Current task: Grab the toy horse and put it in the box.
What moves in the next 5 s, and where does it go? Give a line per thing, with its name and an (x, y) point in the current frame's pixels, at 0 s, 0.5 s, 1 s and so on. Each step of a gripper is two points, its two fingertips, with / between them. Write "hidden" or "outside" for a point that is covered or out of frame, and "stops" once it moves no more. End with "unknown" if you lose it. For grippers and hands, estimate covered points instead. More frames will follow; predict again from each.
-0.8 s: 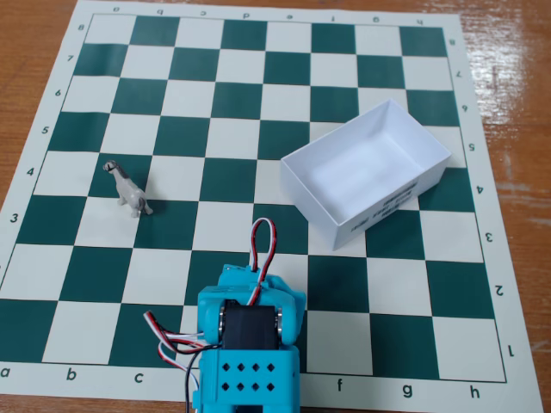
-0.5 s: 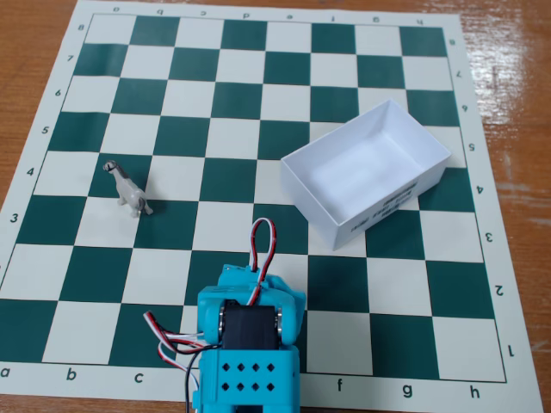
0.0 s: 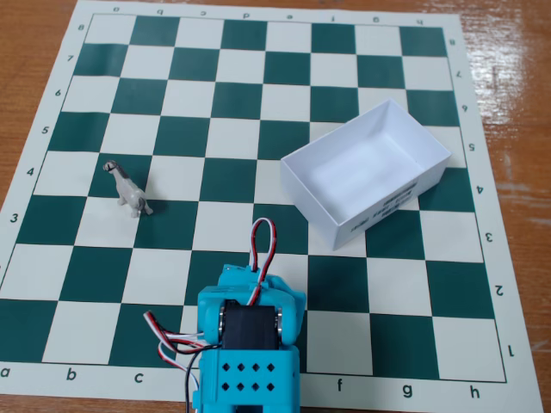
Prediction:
gripper: outside outside outside outside outside (209, 313)/(207, 305) (191, 291)/(171, 250) (186, 283)/(167, 246) (185, 281)/(168, 249) (185, 282)/(183, 278) (198, 263)/(196, 257)

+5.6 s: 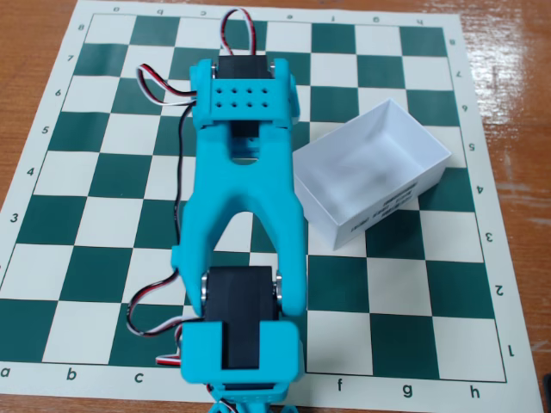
gripper: (249, 265)/(249, 258) (301, 274)/(303, 267) (320, 267)/(323, 262) (325, 256)/(331, 243) (309, 270)/(311, 264) (265, 331)/(265, 331) outside outside outside stops

